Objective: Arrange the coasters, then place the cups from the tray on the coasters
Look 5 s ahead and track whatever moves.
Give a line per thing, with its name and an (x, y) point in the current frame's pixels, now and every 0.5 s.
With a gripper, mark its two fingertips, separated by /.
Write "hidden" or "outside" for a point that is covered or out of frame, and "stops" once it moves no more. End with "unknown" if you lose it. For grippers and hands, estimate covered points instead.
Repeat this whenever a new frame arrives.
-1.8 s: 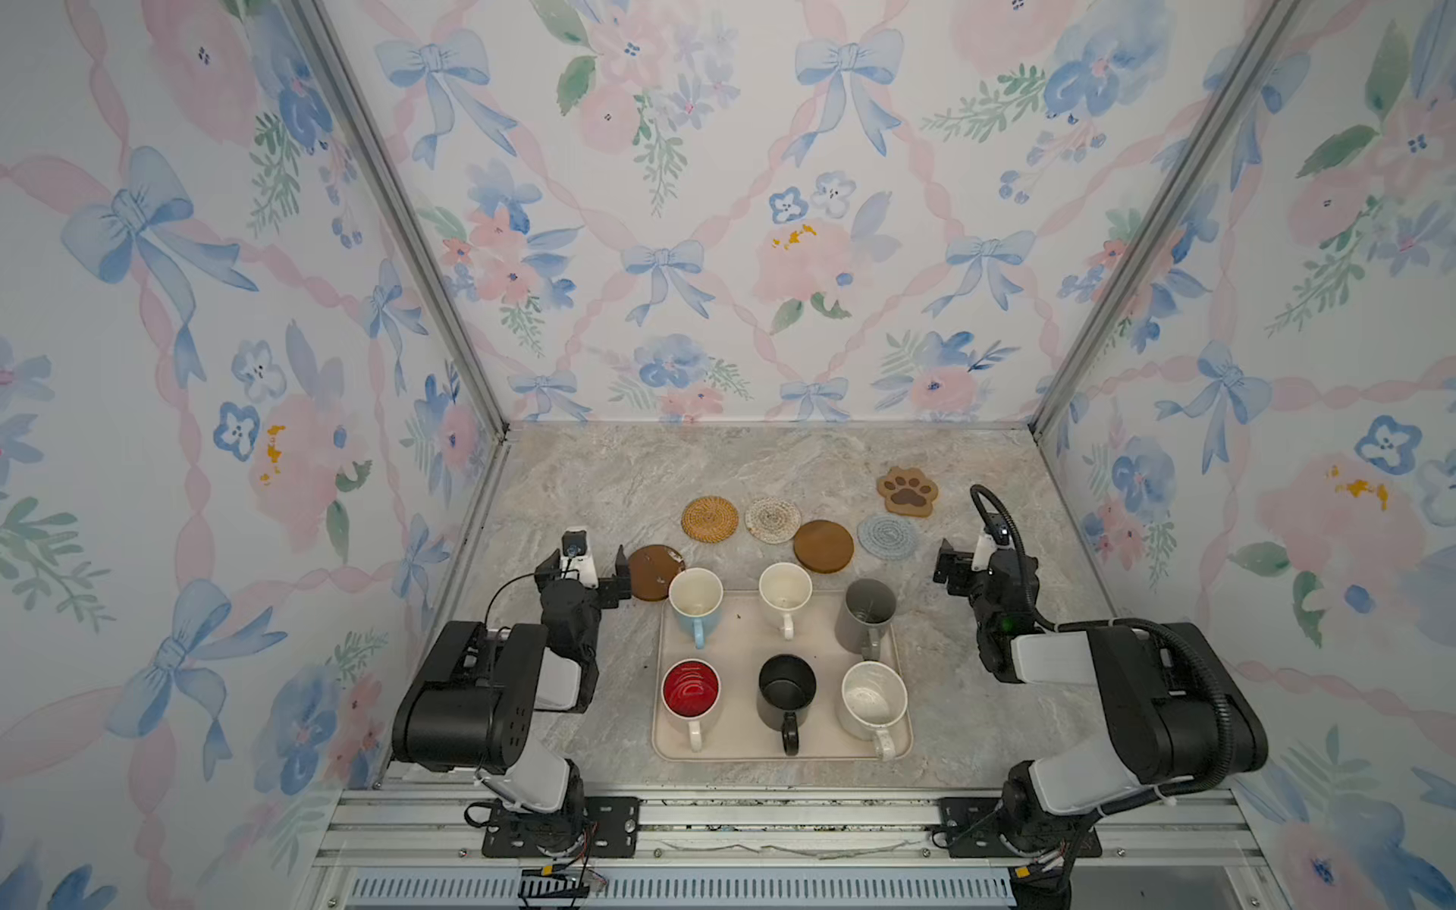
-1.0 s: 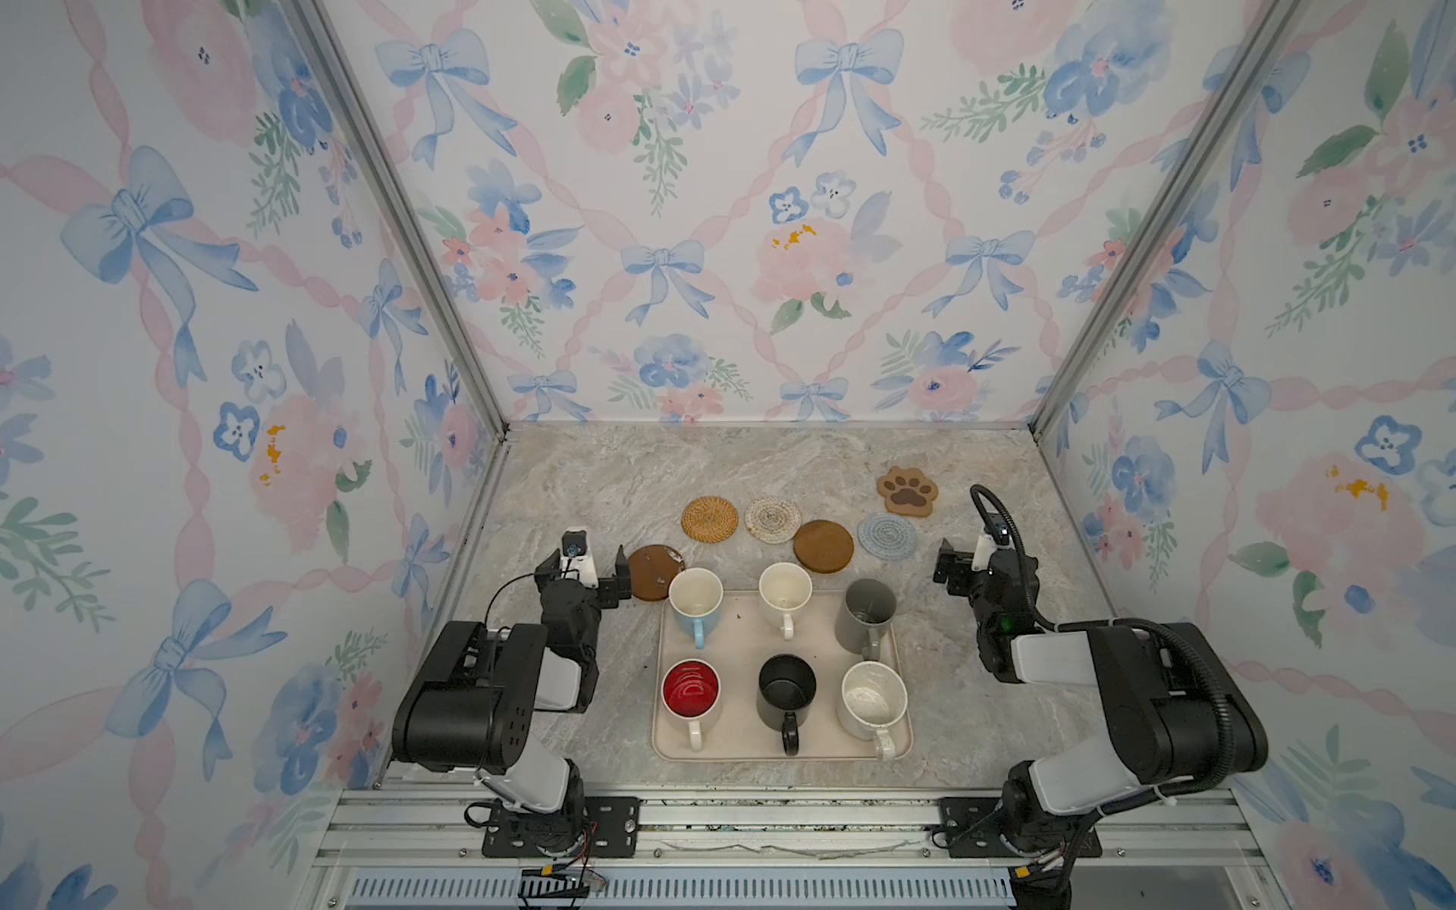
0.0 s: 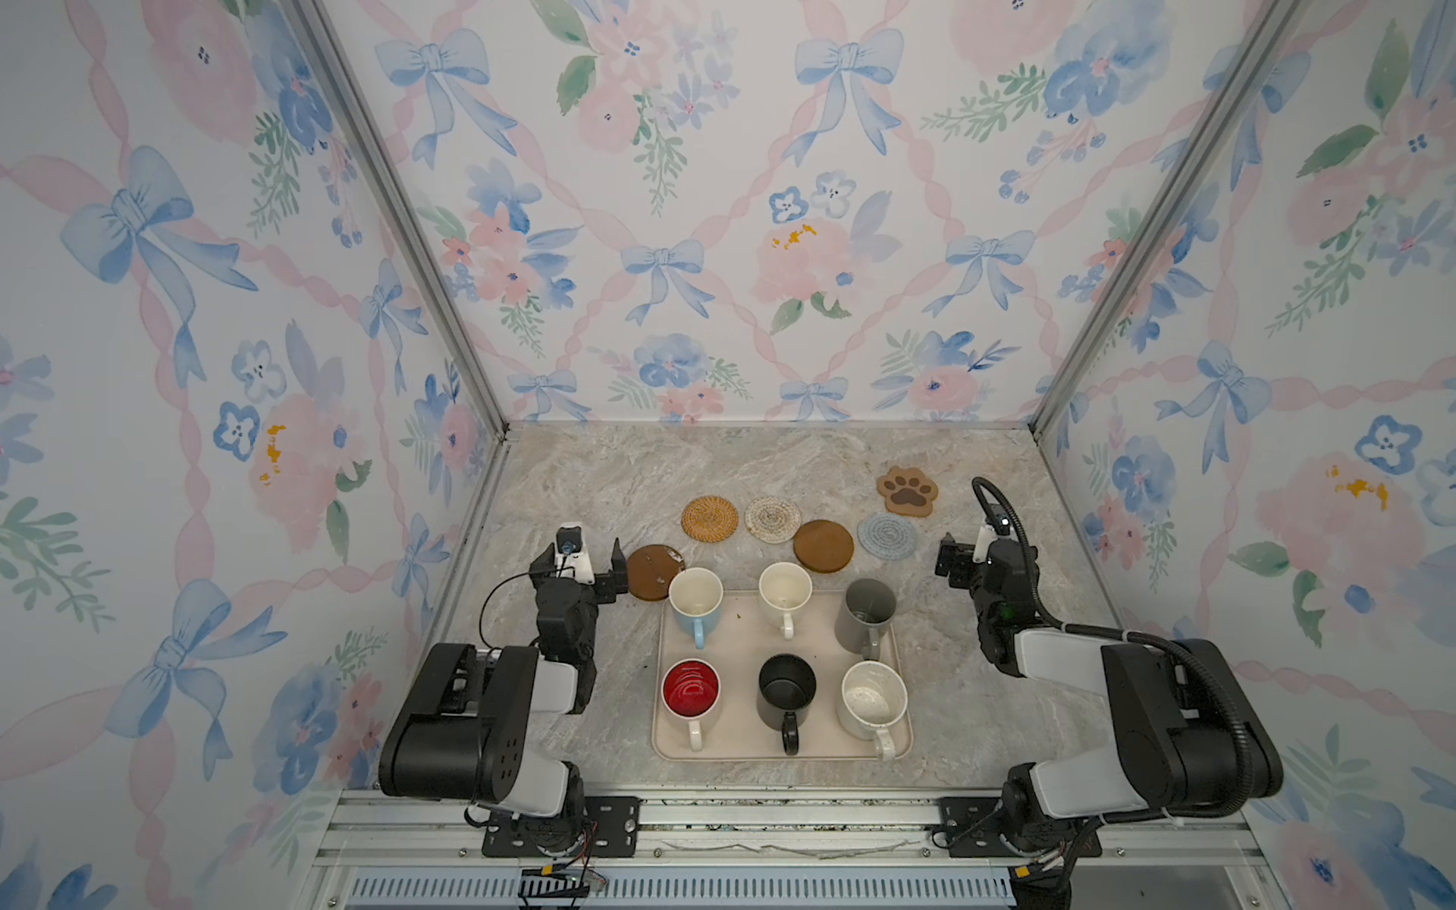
robot's left gripper: (559, 547)/(616, 544) (573, 517)/(632, 523) (617, 506)/(661, 527) (633, 513)/(663, 534) stops
robot's right gripper: (947, 537)/(1003, 542) (969, 482)/(982, 483) (933, 479)/(933, 479) (918, 481)/(919, 481) (905, 474)/(905, 474) (900, 484)/(900, 484) (910, 493)/(911, 493) (899, 470)/(900, 470) (886, 439)/(886, 439) (886, 450)/(886, 450) (887, 466)/(888, 466)

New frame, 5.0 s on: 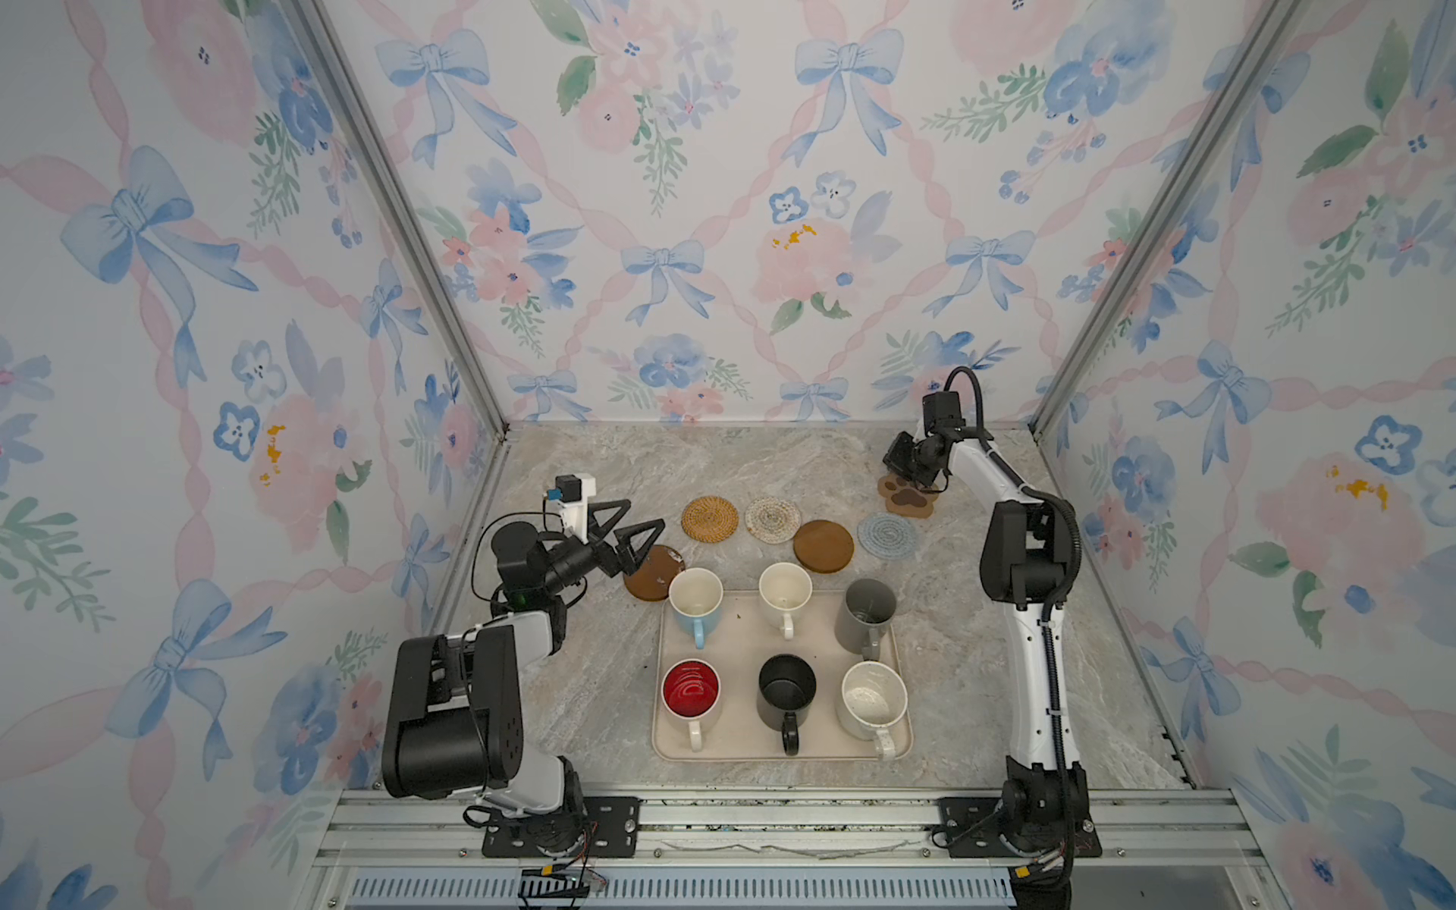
paw-shaped cork coaster: (908, 491) (918, 506) (929, 521) (938, 537) (940, 540) (941, 541) (942, 541) (942, 543) (945, 551) stops
robot's right gripper: (887, 466)/(888, 466) (889, 470)/(890, 471) (911, 488)/(912, 488) (925, 505)/(925, 505) (933, 519)/(933, 520) (942, 503)/(942, 503) (930, 499)/(930, 500) (924, 513)/(924, 513) (925, 524)/(925, 524) (924, 503)/(925, 503) (920, 553)/(920, 554)

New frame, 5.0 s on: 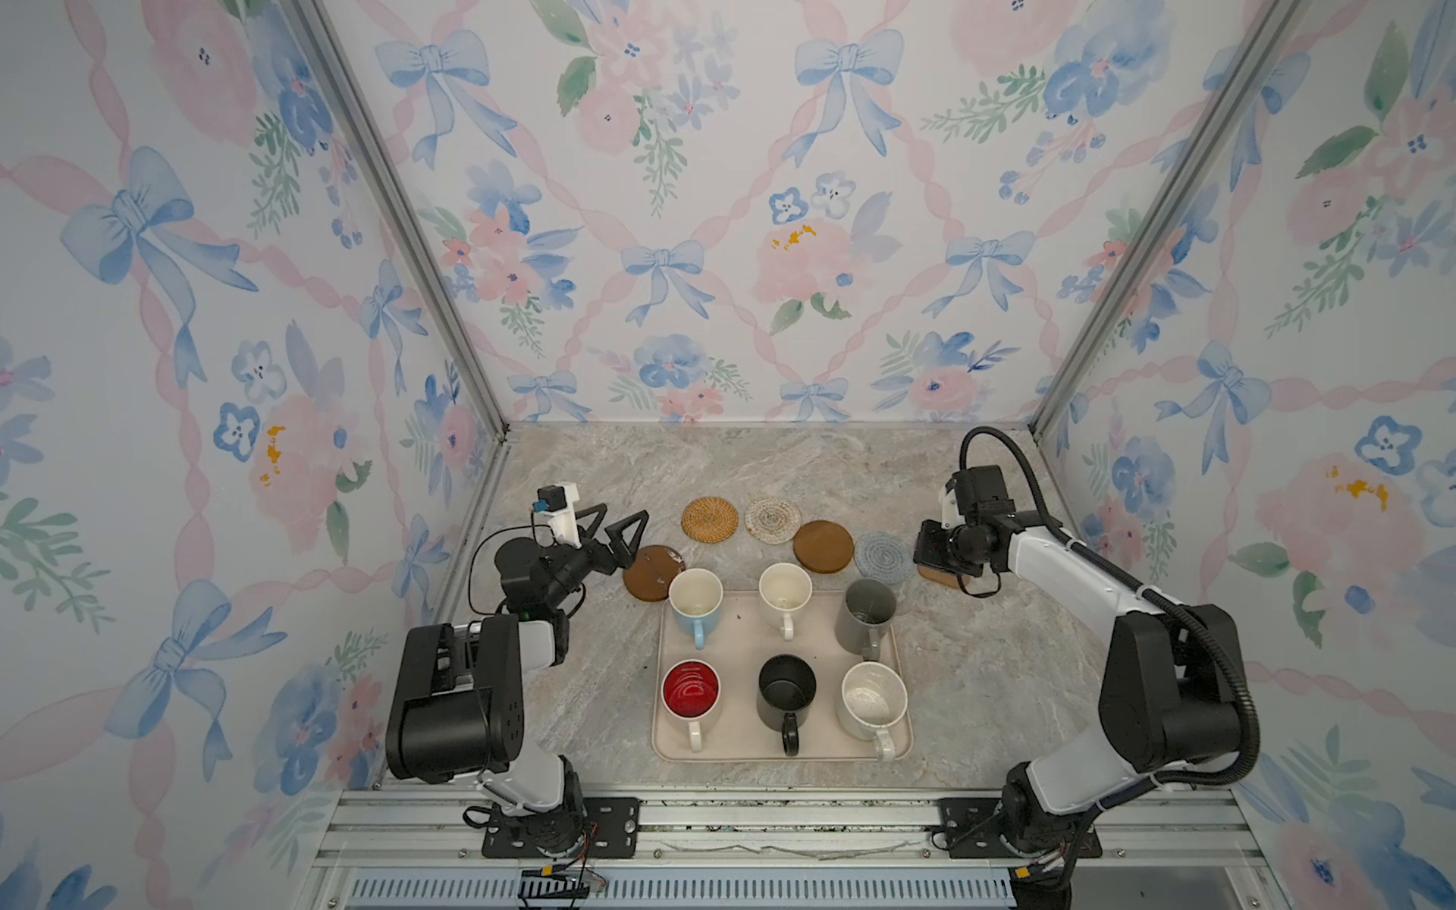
robot's left gripper: (609, 509)/(645, 517) (580, 522)/(625, 518) (574, 525)/(622, 520) (574, 525)/(621, 520) (574, 525)/(621, 520) (573, 525)/(621, 520) (573, 525)/(621, 519) (571, 525)/(619, 519) (570, 525)/(619, 519) (571, 525)/(619, 519) (636, 410)/(684, 413)
robot's right gripper: (920, 553)/(920, 554) (919, 579)/(919, 579) (904, 590)/(904, 590) (895, 573)/(896, 573) (933, 550)/(933, 550) (996, 584)/(997, 584) (988, 590)/(988, 590) (981, 591)/(981, 591) (963, 575)/(964, 575) (963, 565)/(963, 565) (982, 497)/(982, 497)

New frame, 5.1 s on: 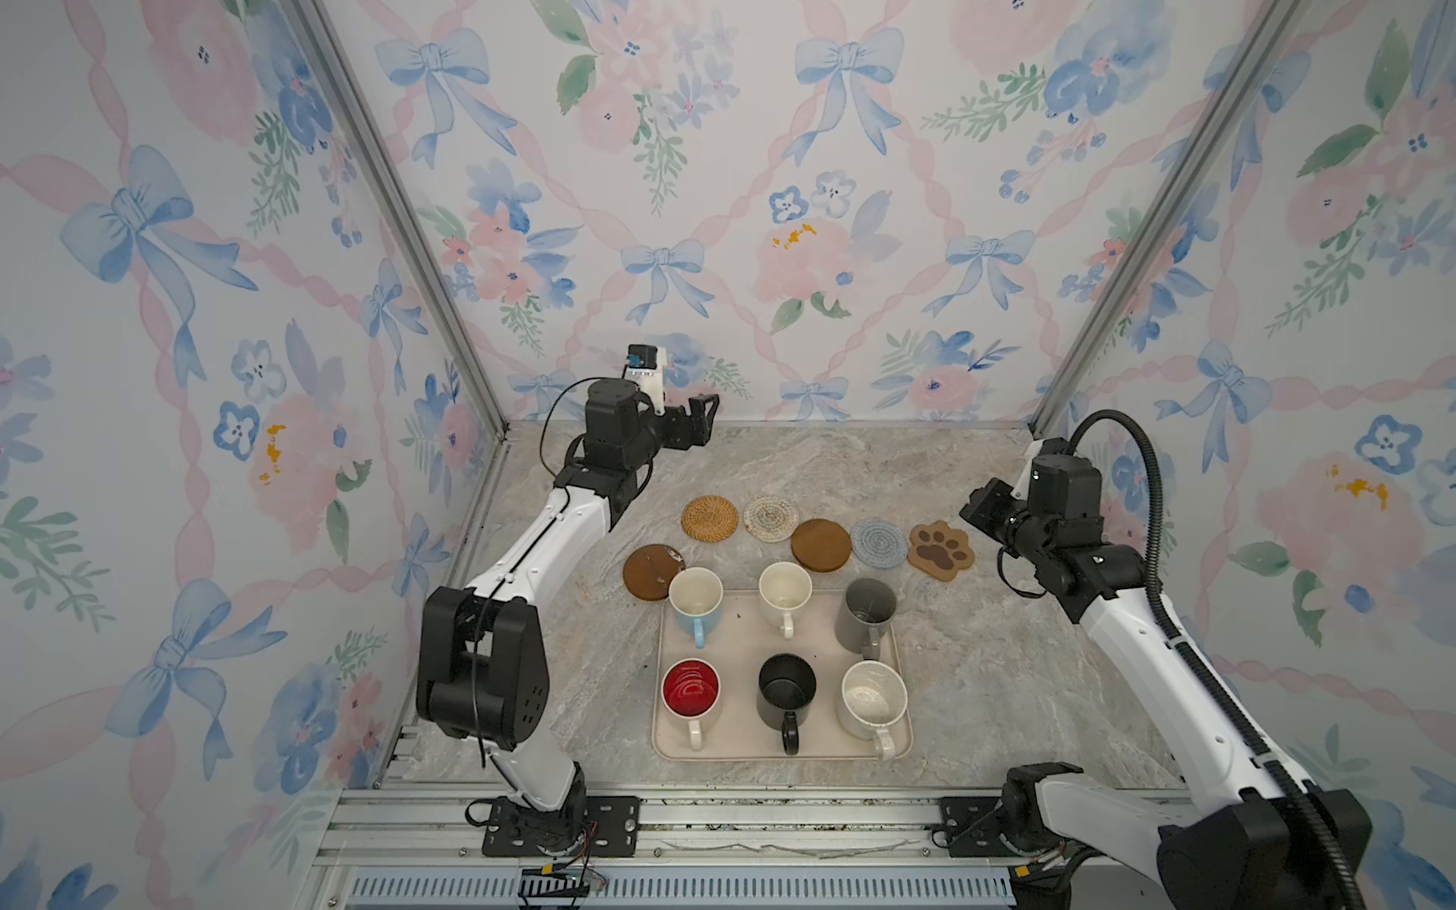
cream woven coaster: (771, 519) (771, 519) (771, 519) (771, 522) (768, 527) (761, 536) stops
robot's left gripper: (667, 398)/(715, 401) (750, 455)/(791, 460) (748, 480)/(775, 483) (748, 499)/(775, 503) (743, 503)/(770, 507) (737, 510)/(764, 515) (735, 520)/(763, 526) (732, 515)/(765, 522) (718, 483)/(751, 489) (687, 509)/(713, 512) (684, 526)/(709, 529)
robot's right gripper: (973, 494)/(973, 495) (946, 493)/(946, 494) (944, 498)/(944, 498) (938, 500)/(938, 500) (937, 501)/(938, 501) (936, 500)/(936, 500) (929, 502)/(929, 502) (929, 502)/(929, 502) (929, 504)/(930, 504) (921, 506)/(921, 506) (915, 509)/(915, 509)

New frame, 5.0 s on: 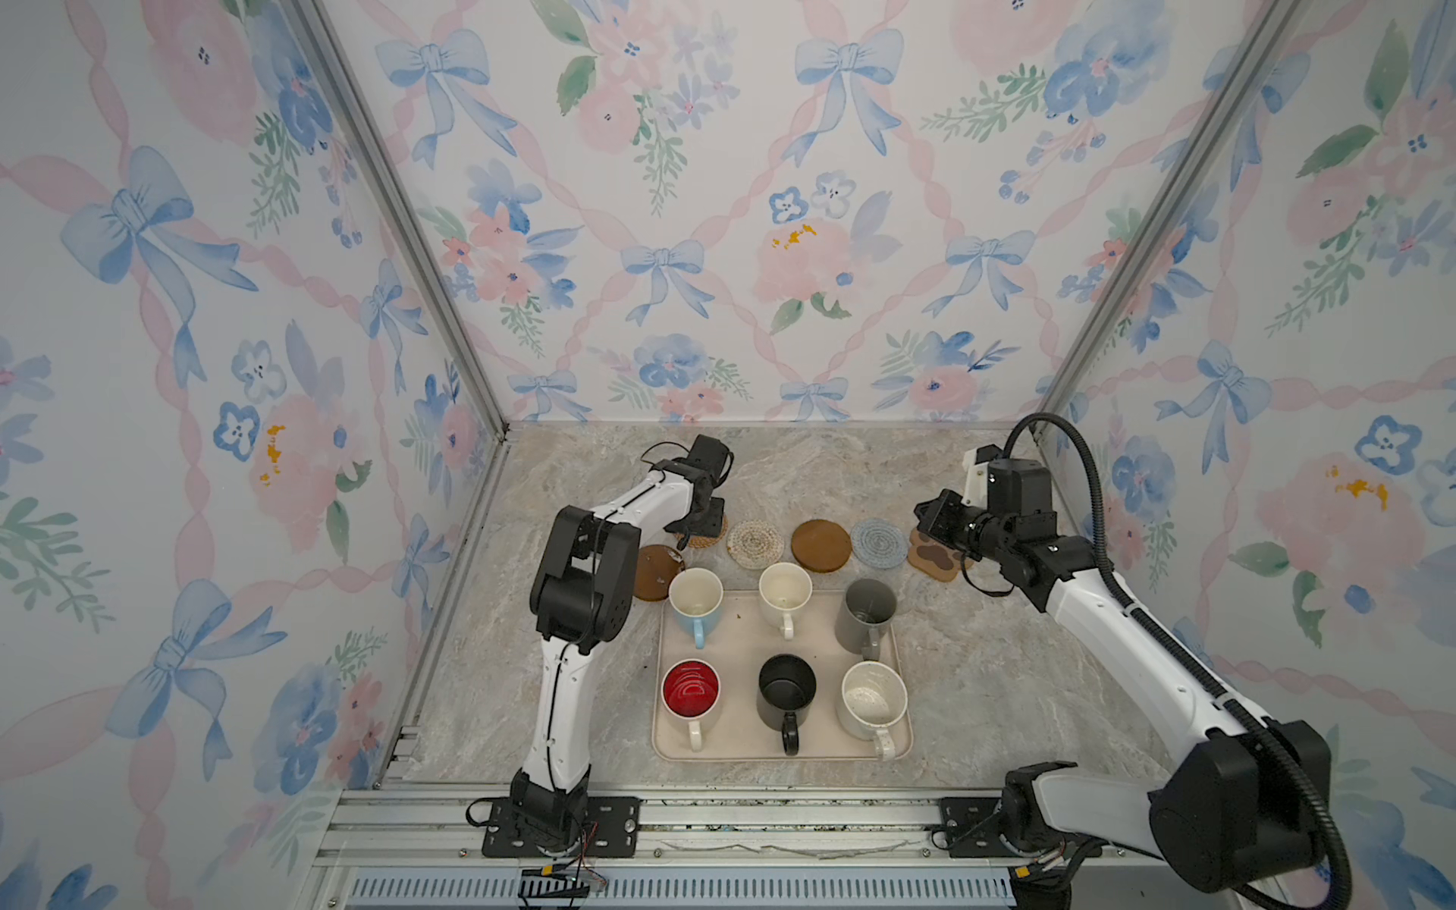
dark brown glossy coaster: (655, 571) (653, 573) (648, 576) (648, 576) (648, 576) (648, 576) (648, 576) (648, 576) (650, 566) (647, 551) (646, 537)
robot's left gripper: (684, 526)/(709, 529) (685, 542)/(711, 544) (686, 547)/(711, 549) (685, 550)/(712, 552) (680, 503)/(710, 504) (628, 526)/(642, 524) (611, 590)/(613, 589) (627, 630)/(628, 629) (645, 607)/(646, 606) (645, 588)/(646, 587) (632, 567)/(633, 566)

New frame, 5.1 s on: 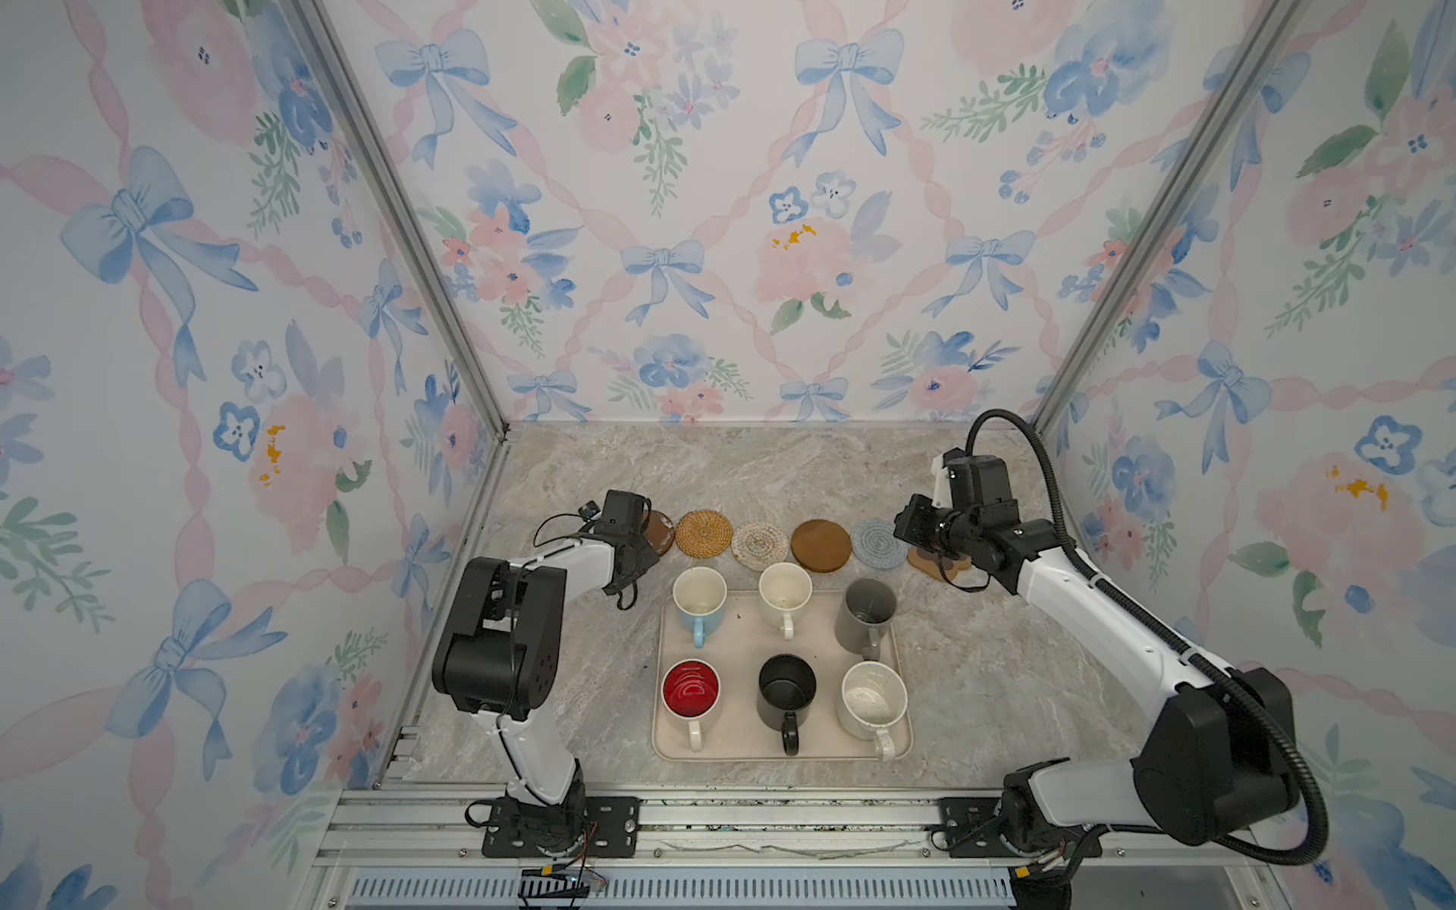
robot's left gripper: (632, 566)/(633, 566) (659, 490)/(660, 489) (707, 507)/(708, 506) (718, 525)/(719, 524) (717, 531)/(718, 531) (716, 536)/(717, 536) (695, 489)/(696, 488) (648, 496)/(649, 495) (643, 512)/(644, 511) (640, 515)/(641, 515) (659, 455)/(661, 455)

